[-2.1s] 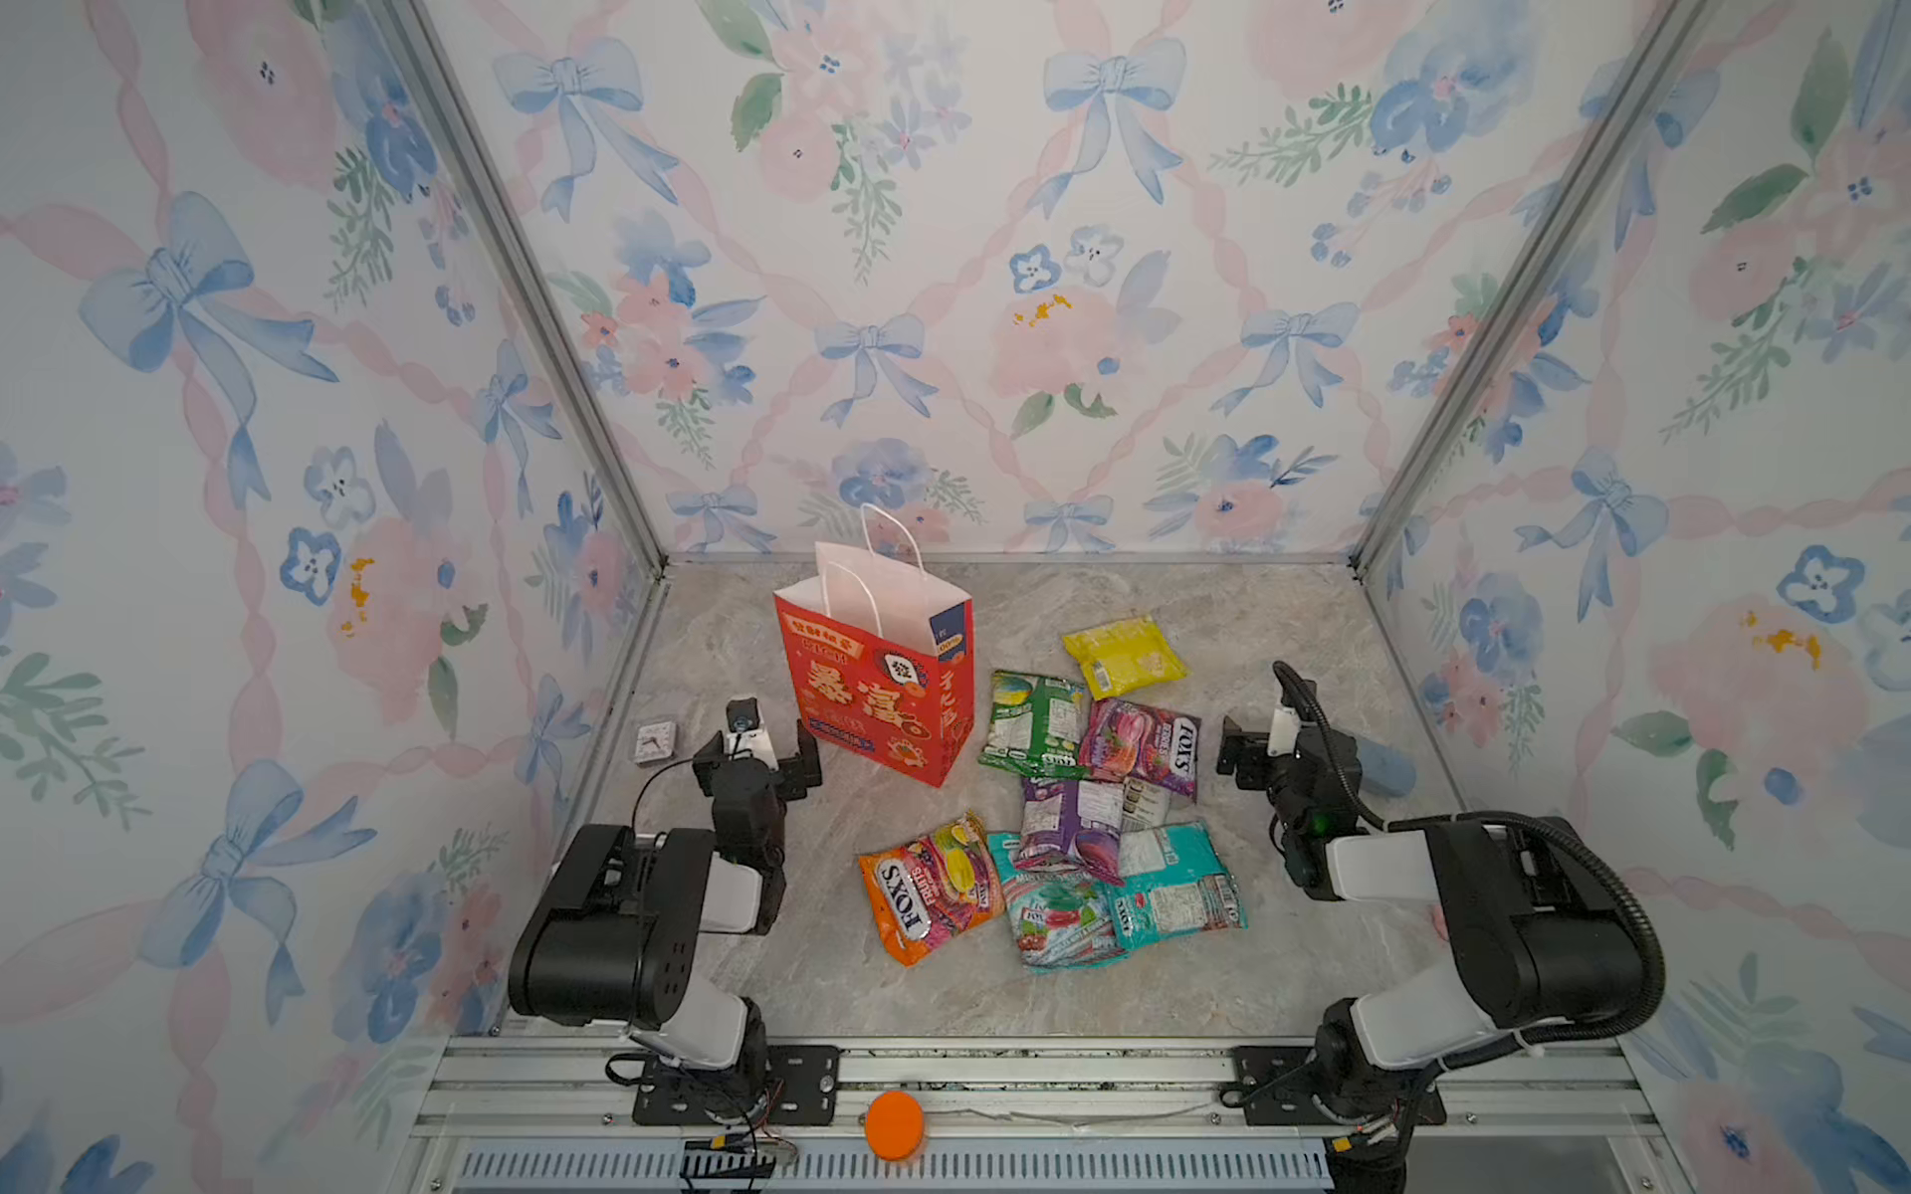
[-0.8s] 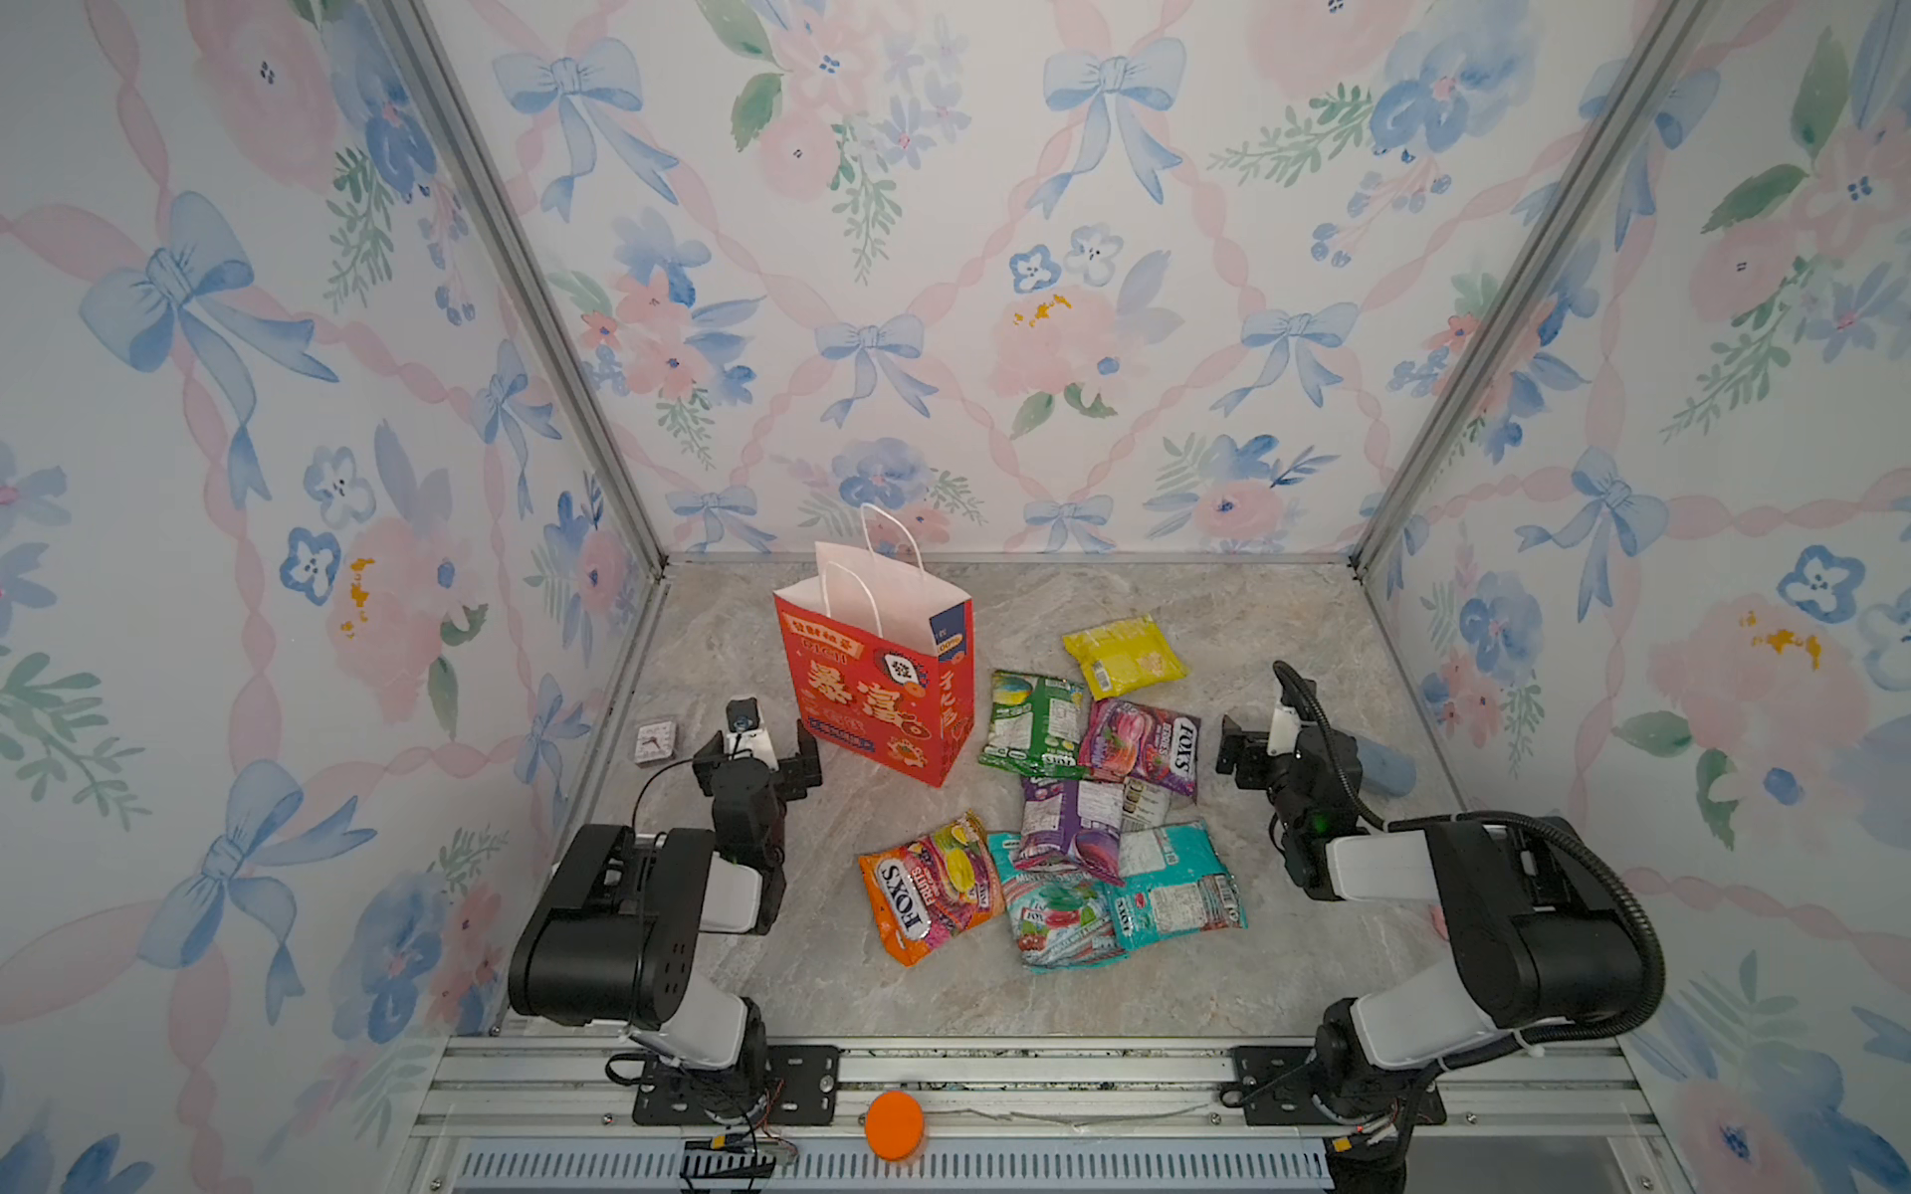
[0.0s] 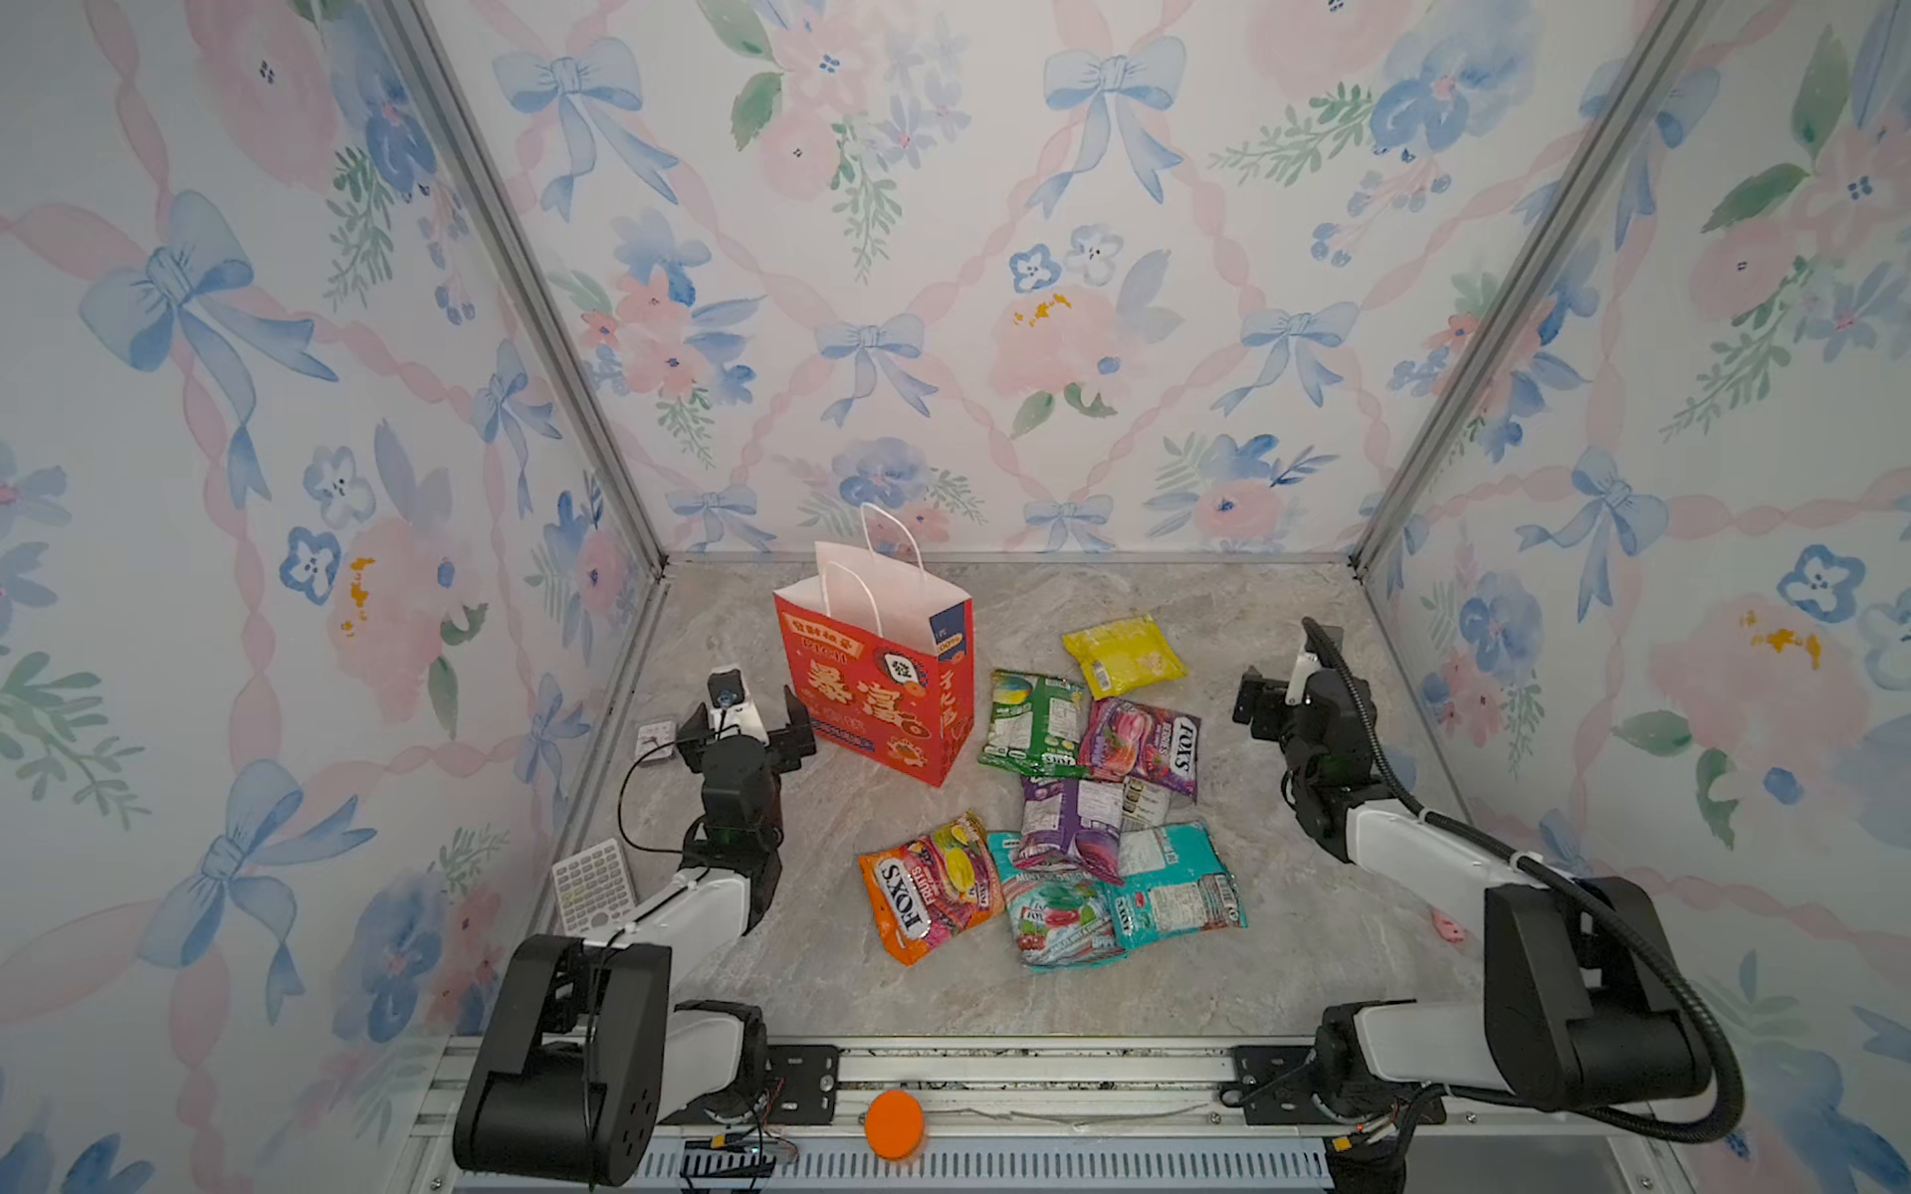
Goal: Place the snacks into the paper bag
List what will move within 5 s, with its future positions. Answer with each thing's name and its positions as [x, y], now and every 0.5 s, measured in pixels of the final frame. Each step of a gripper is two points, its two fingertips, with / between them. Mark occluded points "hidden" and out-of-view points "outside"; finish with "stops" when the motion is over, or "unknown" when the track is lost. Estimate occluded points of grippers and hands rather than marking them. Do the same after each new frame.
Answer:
robot's left gripper: [711, 707]/[789, 692] [689, 680]/[747, 645] [784, 641]/[820, 609] [867, 649]/[905, 619] [873, 654]/[908, 630] [859, 641]/[874, 631] [875, 632]/[876, 631] [827, 643]/[877, 631] [822, 626]/[880, 600] [839, 655]/[900, 624] [843, 661]/[895, 634]
robot's right gripper: [1249, 675]/[1326, 684] [1241, 630]/[1310, 657] [1203, 640]/[1279, 652] [1190, 643]/[1264, 649] [1174, 645]/[1244, 649] [1133, 671]/[1194, 677] [1080, 741]/[1130, 750] [1058, 714]/[1107, 726] [1063, 709]/[1112, 719] stops

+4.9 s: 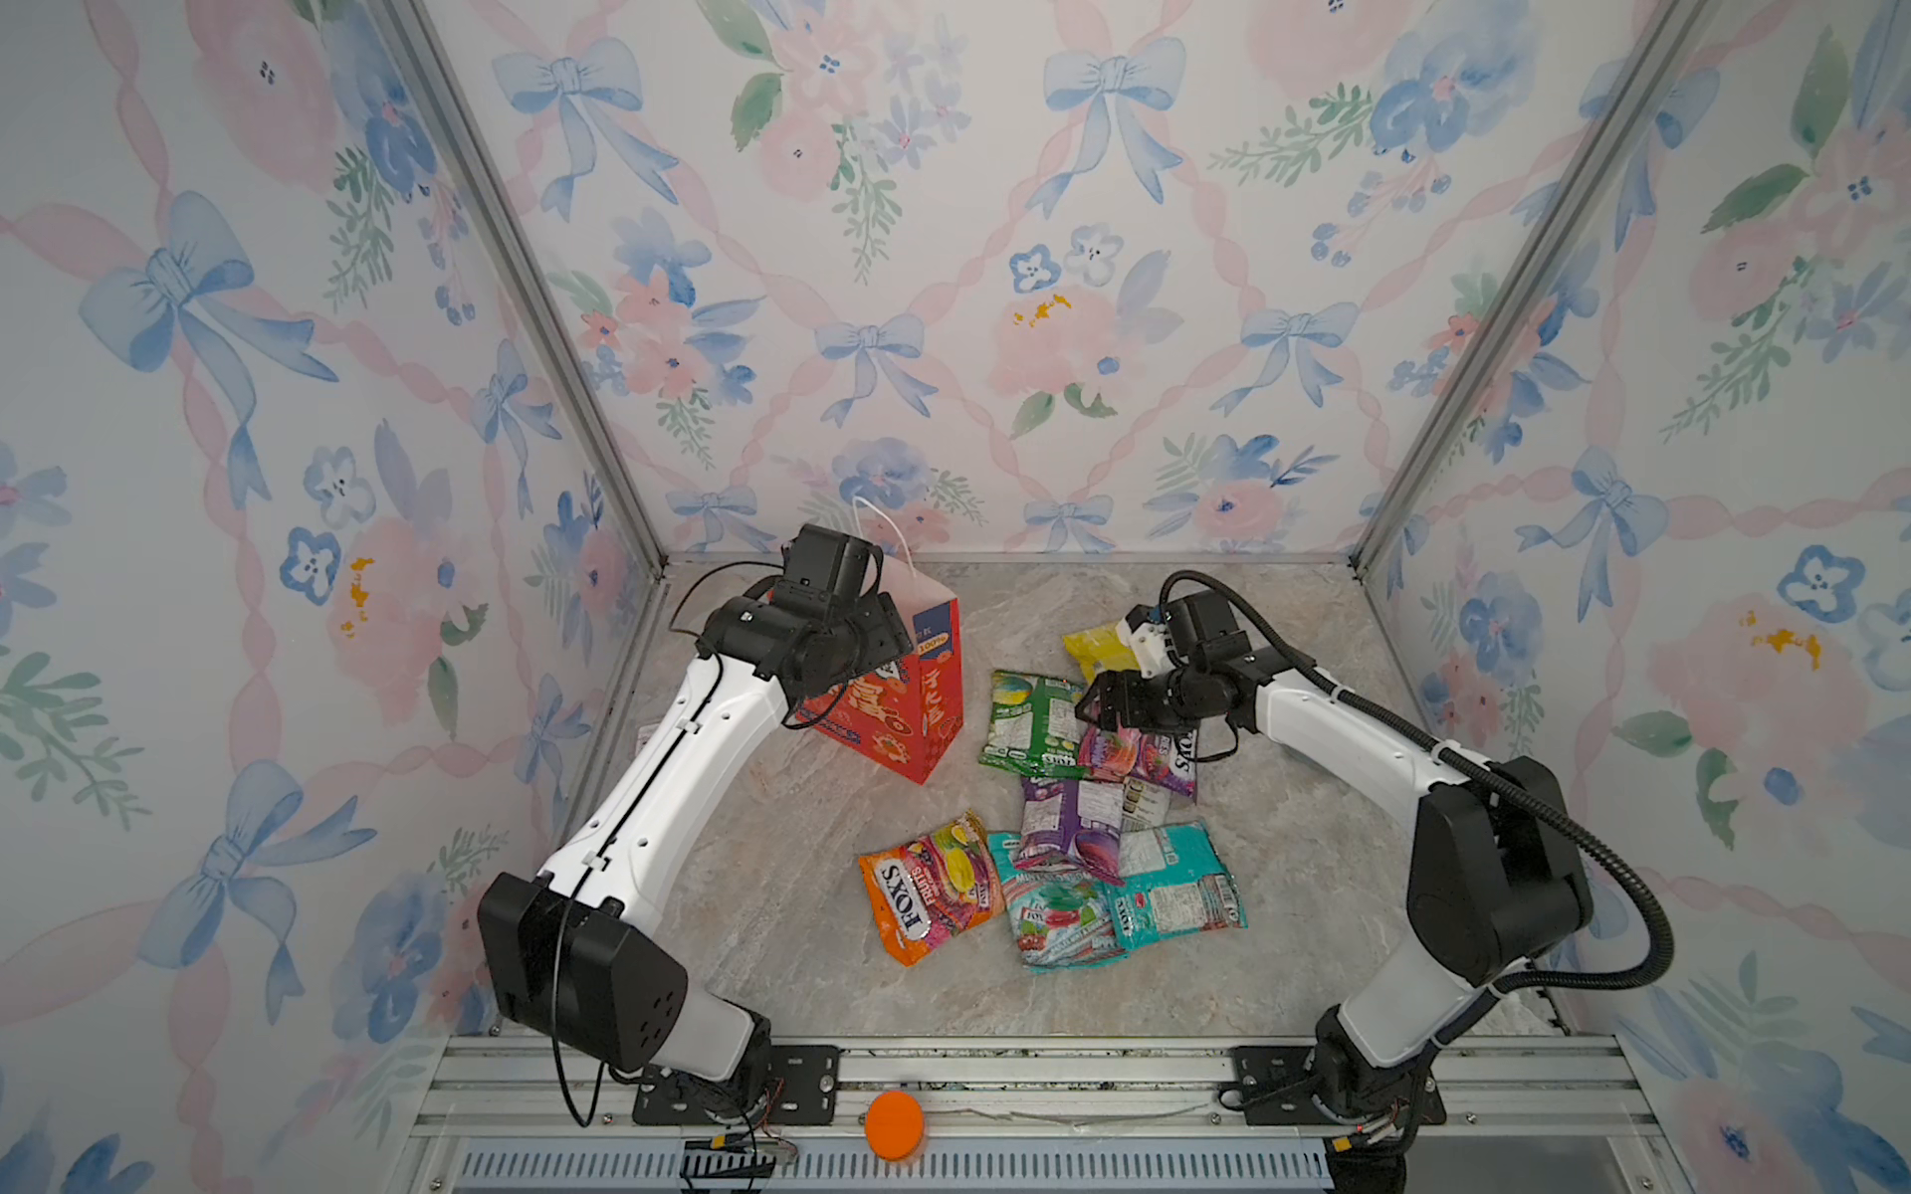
red paper bag: [875, 663] [866, 663] [860, 660] [860, 660] [860, 657] [907, 659] [926, 658] stops
bright green snack pack: [1033, 722] [1033, 722] [1033, 722] [1033, 722] [1033, 722] [1031, 716] [1053, 678] [1123, 573] [1037, 524] [959, 522] [973, 558]
robot's left gripper: [840, 661]/[897, 632] [836, 650]/[861, 639] [799, 645]/[842, 633] [803, 647]/[857, 633] [840, 635]/[854, 631] [881, 623]/[884, 622] stops
robot's right gripper: [1078, 713]/[1124, 717] [1075, 711]/[1120, 718] [1063, 716]/[1105, 727] [1048, 716]/[1089, 727] [1044, 718]/[1083, 731] [1044, 710]/[1051, 713] [1066, 669]/[1069, 670] [1139, 565]/[1144, 566] [1084, 491]/[1090, 491] [977, 508]/[983, 508] [982, 542]/[989, 541]

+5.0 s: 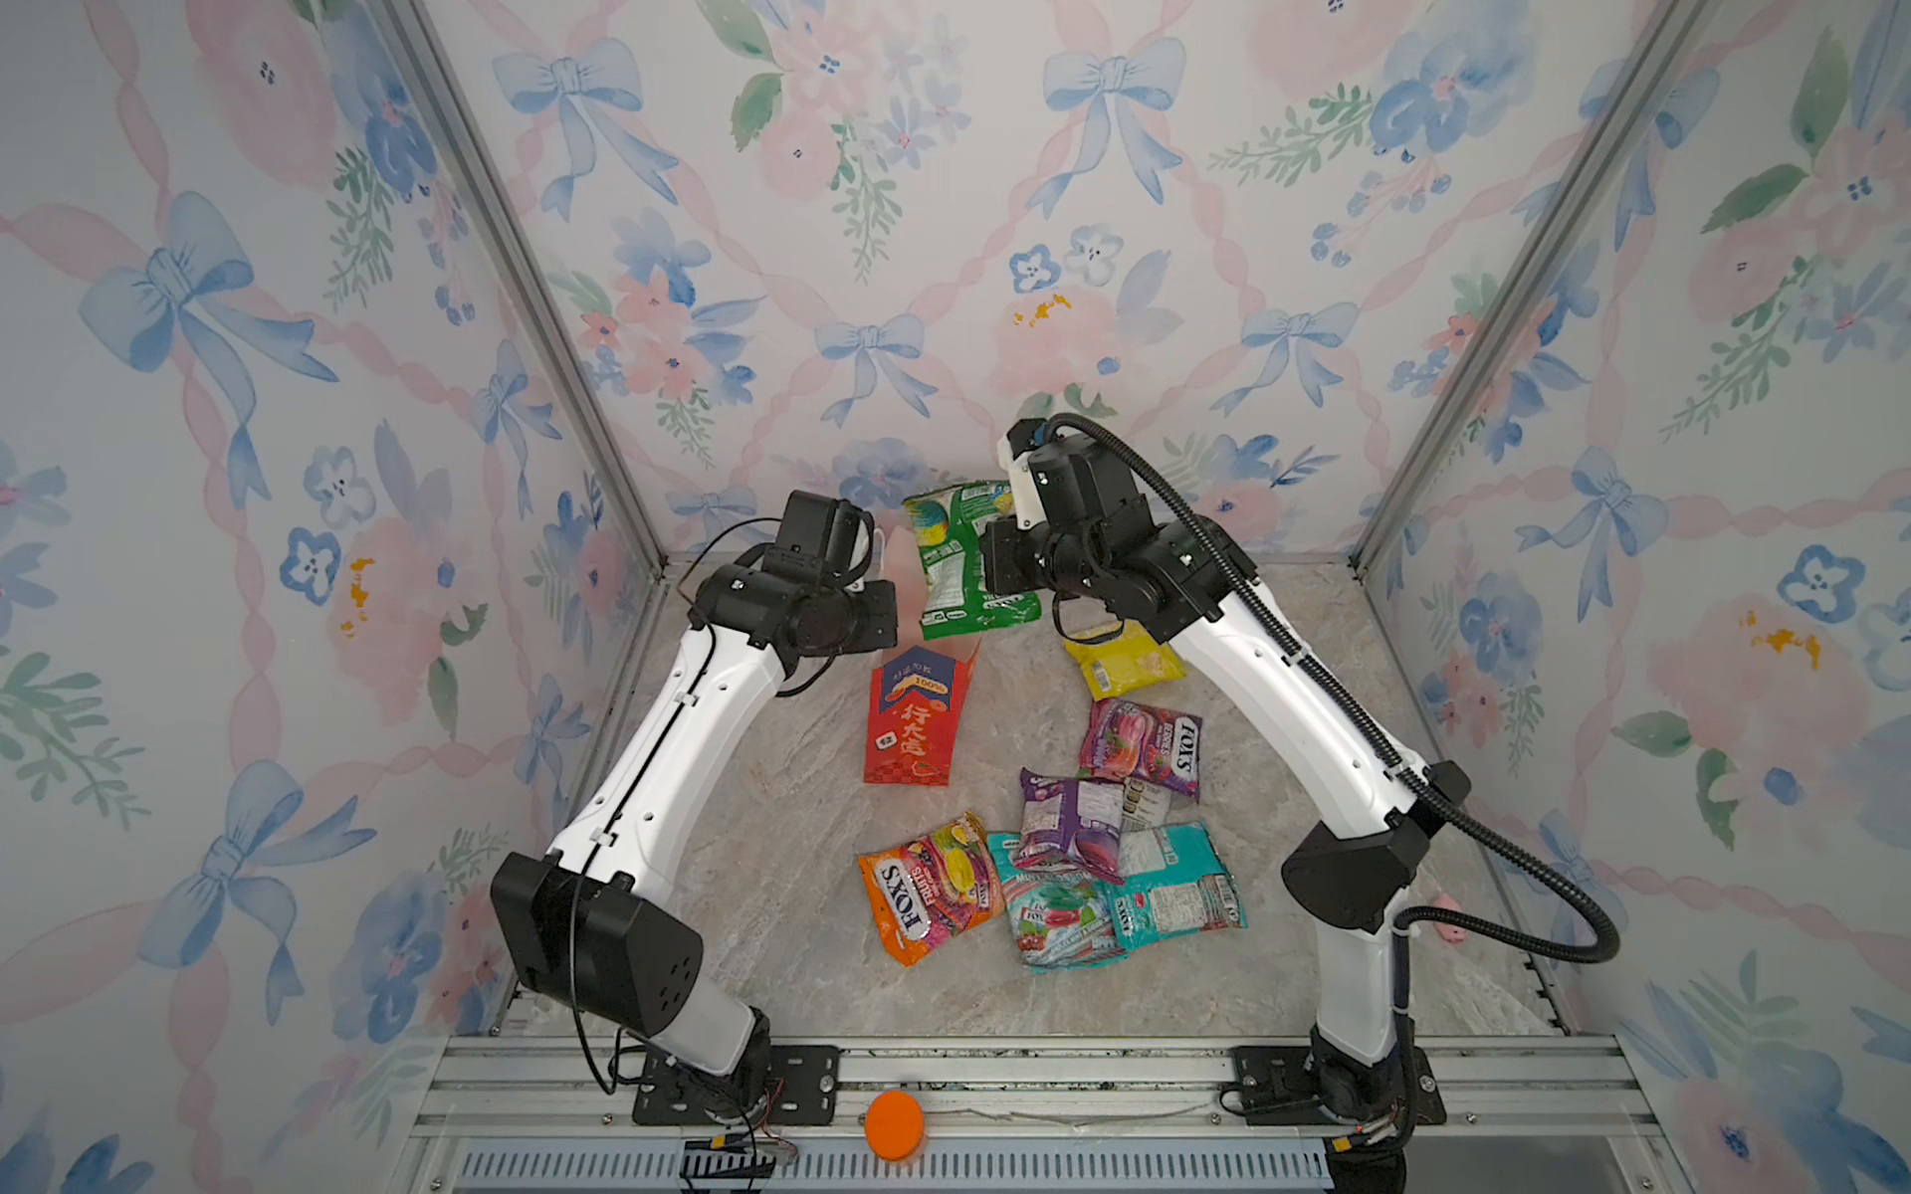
bright green snack pack: [973, 558] [961, 591] [935, 603] hidden hidden hidden hidden hidden hidden hidden hidden
purple snack pack: [1069, 824] [1069, 824] [1069, 824] [1069, 824] [1069, 824] [1069, 824] [1069, 824] [1066, 822] [1062, 820] [1059, 797] [1070, 691]
robot's right gripper: [982, 542]/[989, 541] [967, 579]/[973, 578] [940, 590]/[946, 589] [911, 574]/[956, 571] [987, 599]/[1048, 590] [1068, 728]/[1140, 730] [1090, 806]/[1148, 822] [1078, 820]/[1127, 840] [1078, 817]/[1093, 824] [1075, 798]/[1078, 799] [1090, 688]/[1093, 689]

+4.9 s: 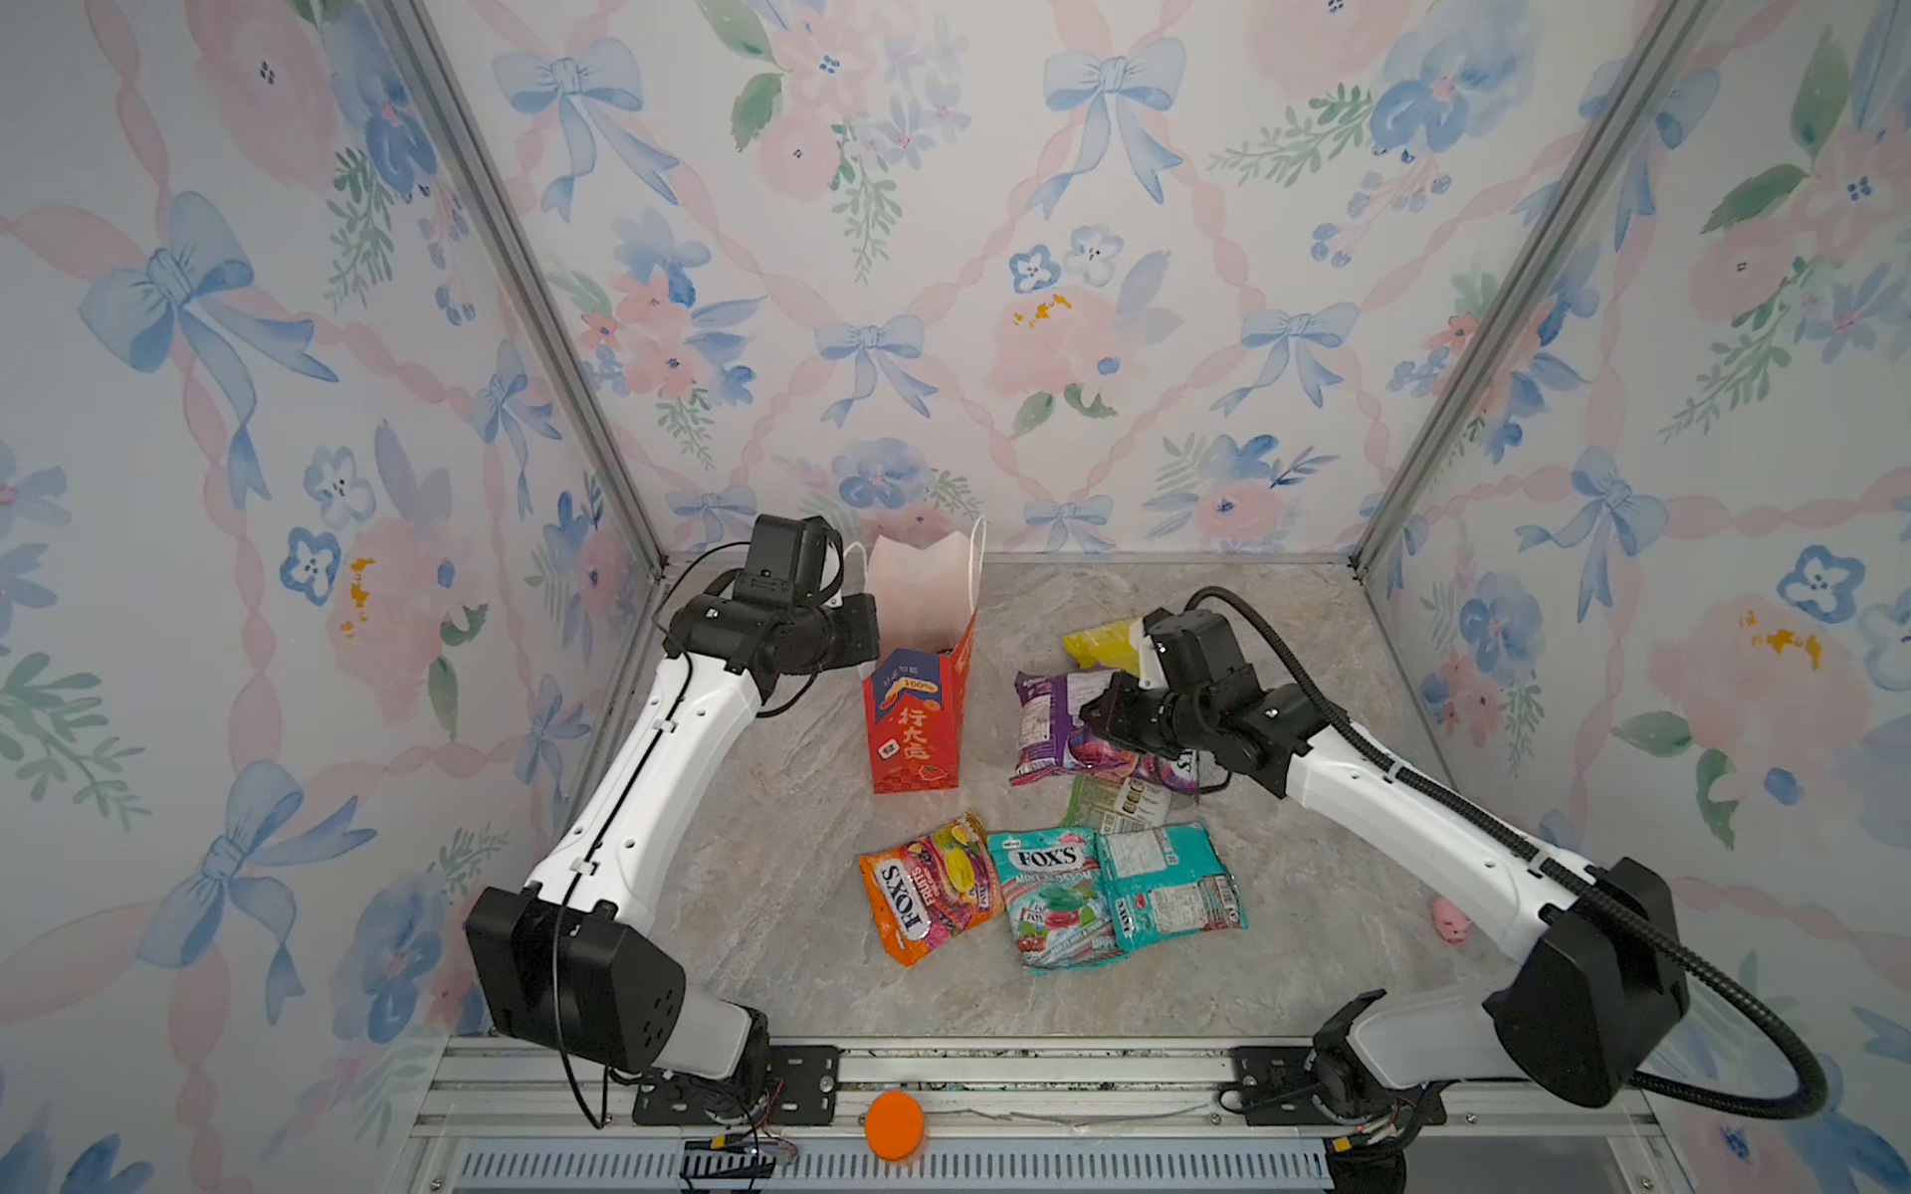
purple snack pack: [1069, 725] [1075, 552] [964, 475] [951, 525] [945, 565] [932, 586] [920, 589] [911, 596] [912, 614] [915, 655] [917, 669]
robot's right gripper: [1085, 713]/[1088, 715] [1098, 550]/[1101, 551] [987, 473]/[990, 473] [957, 517]/[960, 517] [960, 568]/[964, 568] [945, 583]/[948, 582] [923, 585]/[926, 585] [902, 581]/[933, 584] [926, 564]/[972, 569] [952, 574]/[999, 575] [1055, 700]/[1128, 701]

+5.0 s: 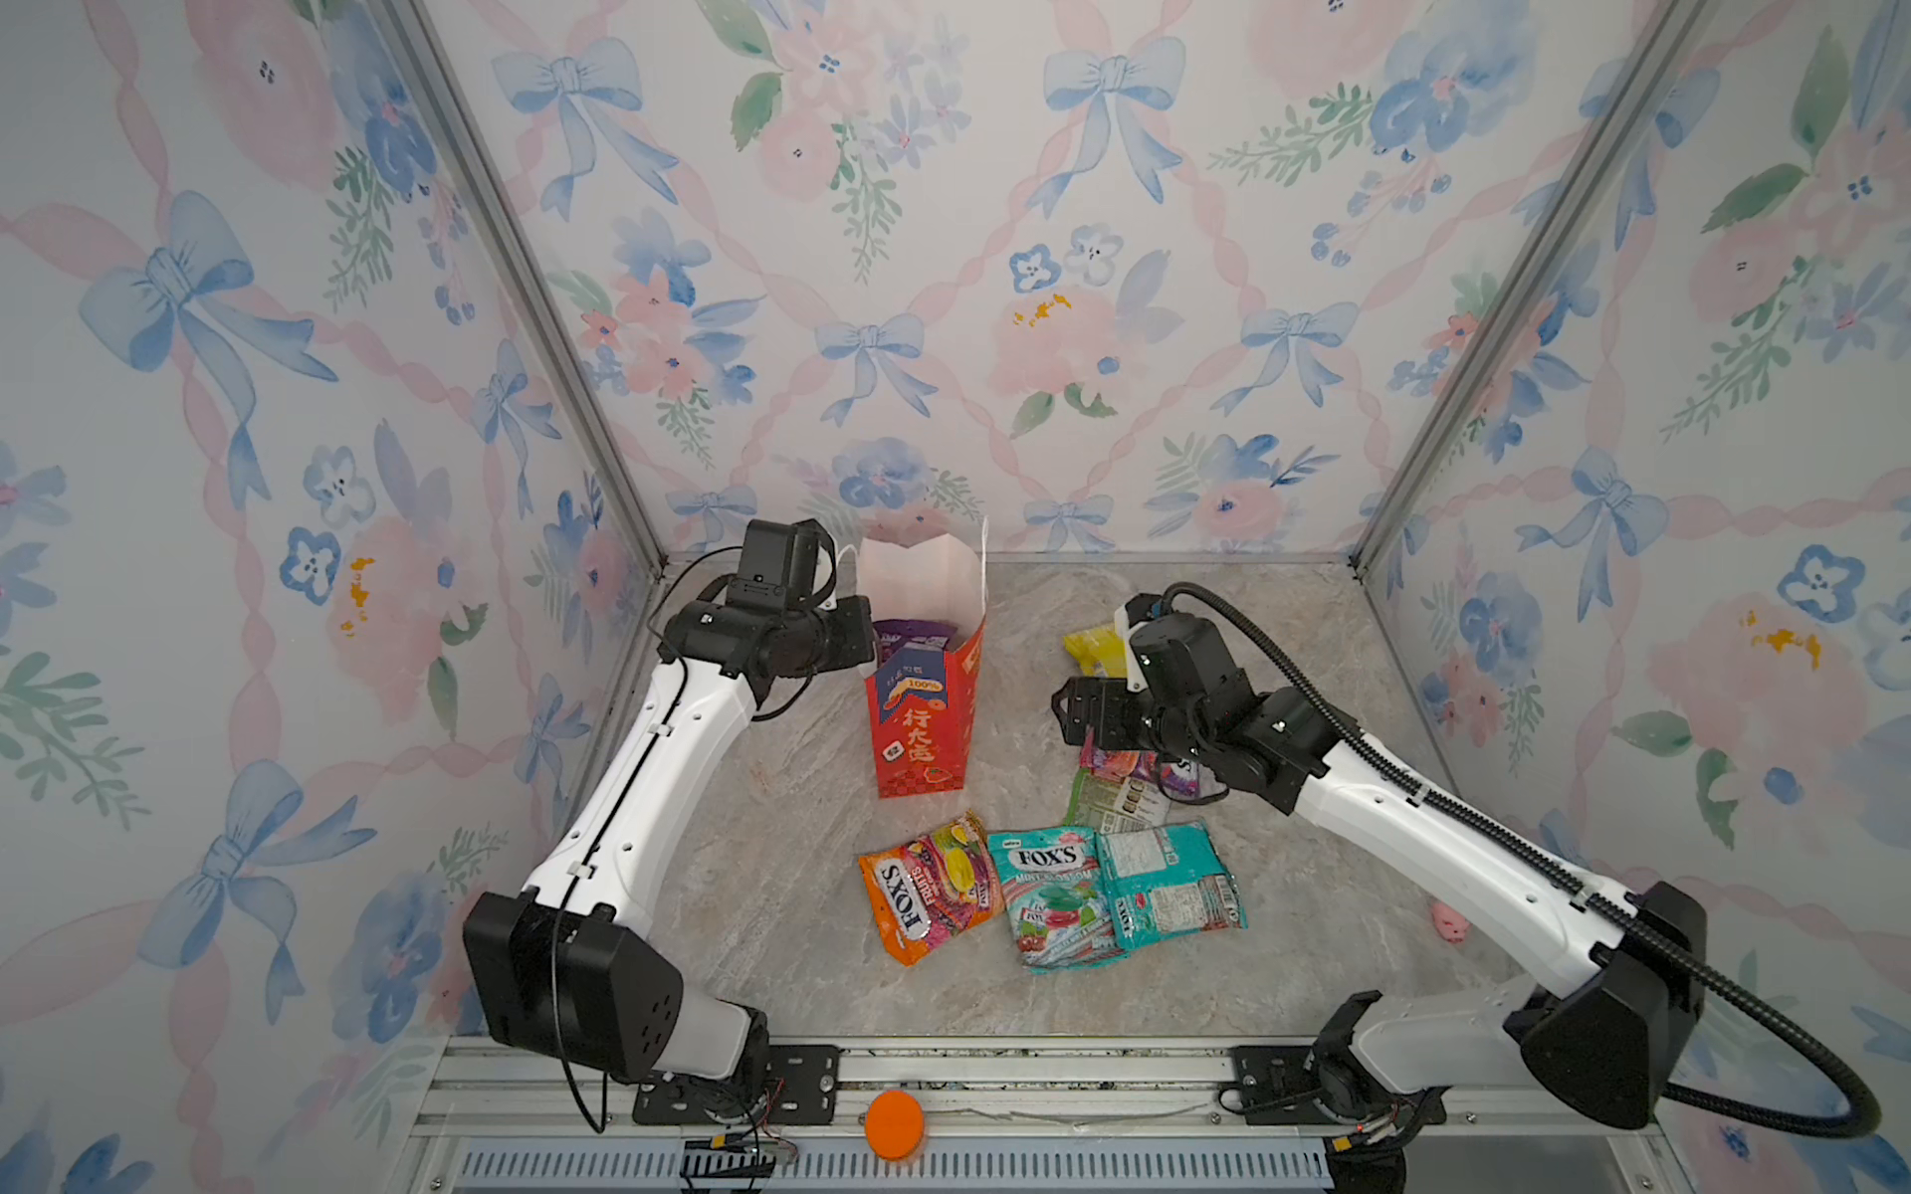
teal snack pack: [1167, 884] [1167, 884] [1167, 884] [1160, 881] [1149, 867] [1142, 858] [1139, 854] [1145, 817] [1135, 736] [1095, 656] [1033, 601]
robot's right gripper: [1055, 700]/[1128, 701] [1134, 810]/[1208, 839] [1160, 887]/[1229, 933] [1149, 876]/[1206, 933] [1155, 836]/[1199, 889] [1161, 856]/[1193, 892] [1171, 862]/[1173, 864] [1179, 822]/[1180, 823] [1172, 736]/[1174, 737] [1117, 623]/[1118, 623] [1093, 501]/[1095, 501]

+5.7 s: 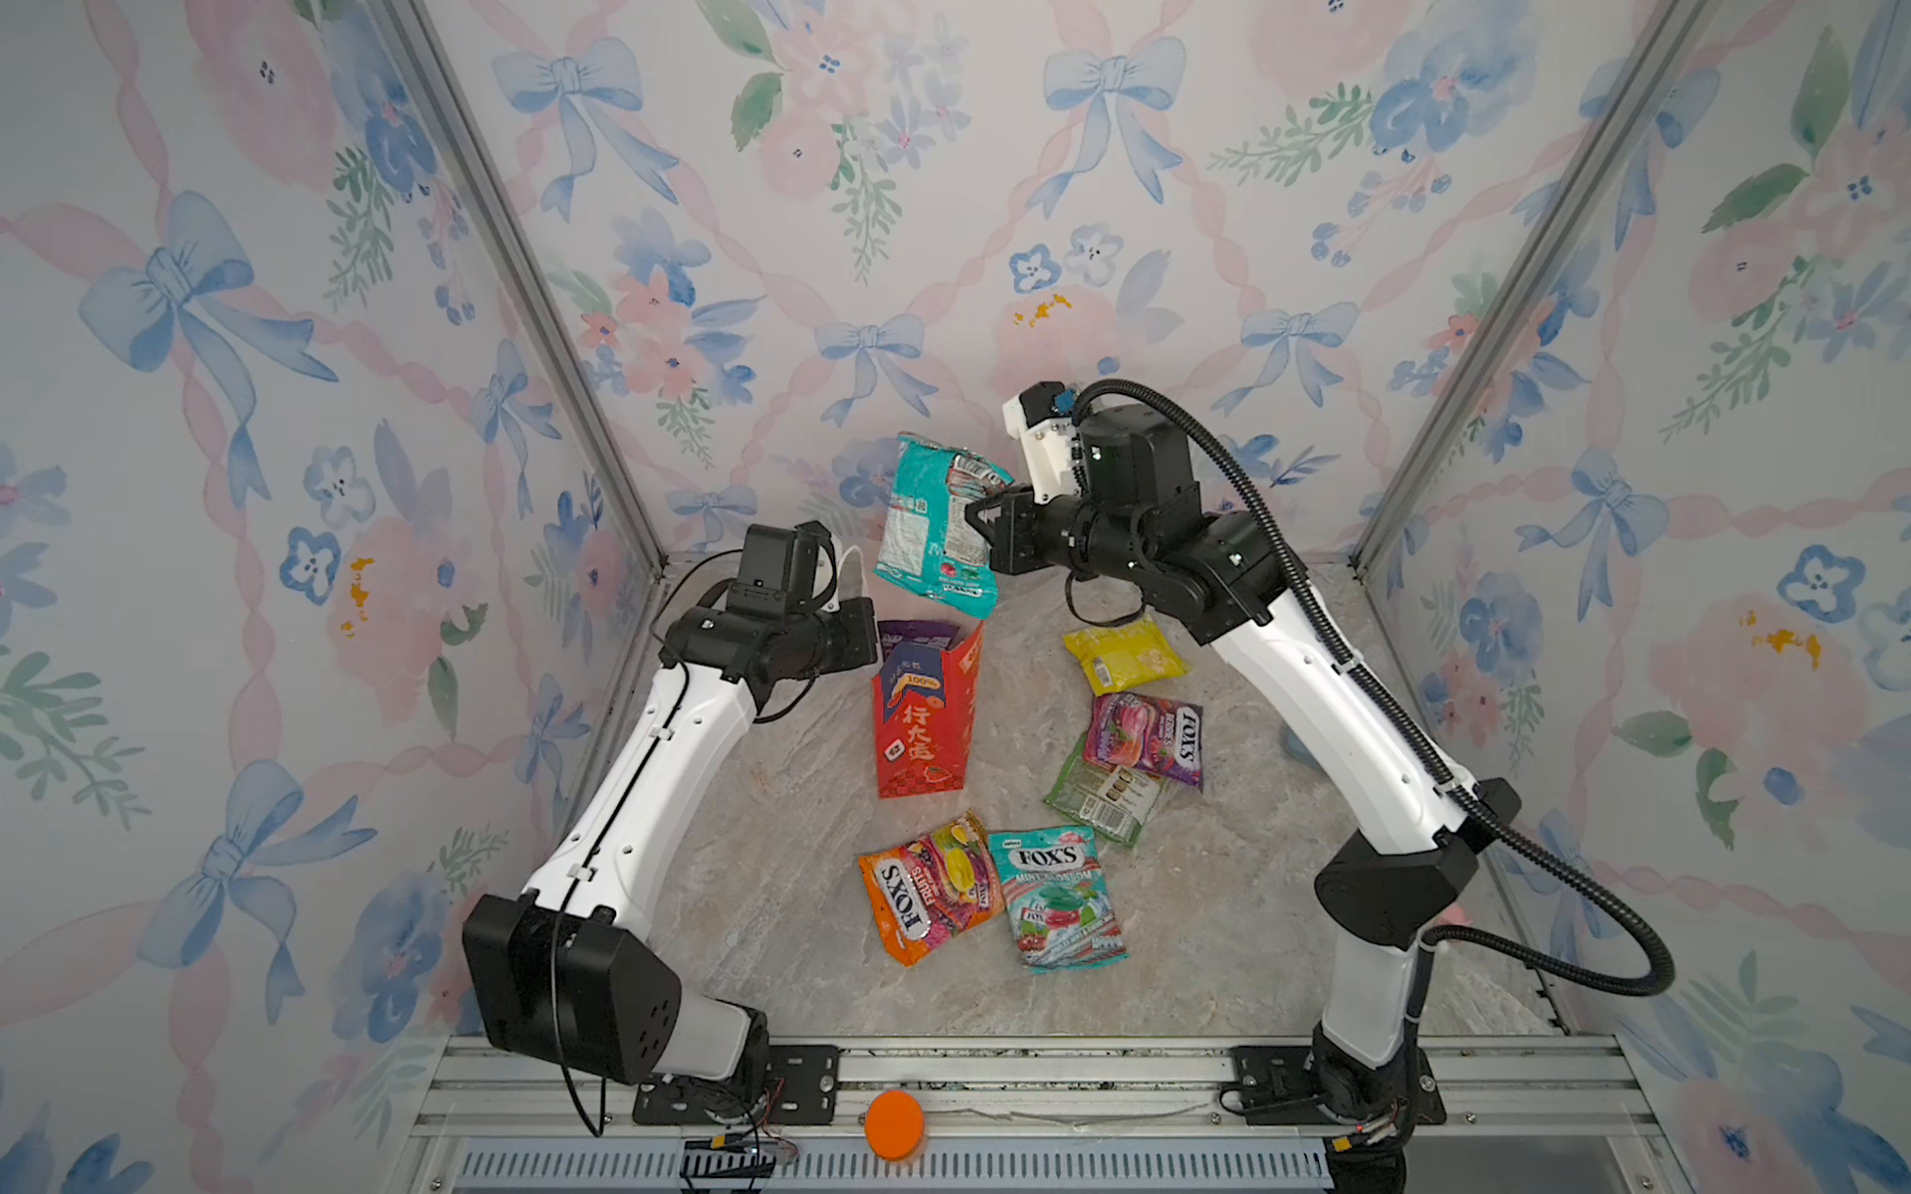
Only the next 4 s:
teal snack pack: [947, 525] [937, 558] [928, 590] [924, 636] [923, 675] stops
robot's right gripper: [967, 512]/[969, 512] [947, 553]/[949, 553] [930, 574]/[932, 574] [912, 580]/[938, 573] [908, 557]/[952, 549] [954, 601]/[1001, 593] [1051, 745]/[1103, 744] [1085, 817]/[1137, 829] [1068, 878]/[1115, 887]

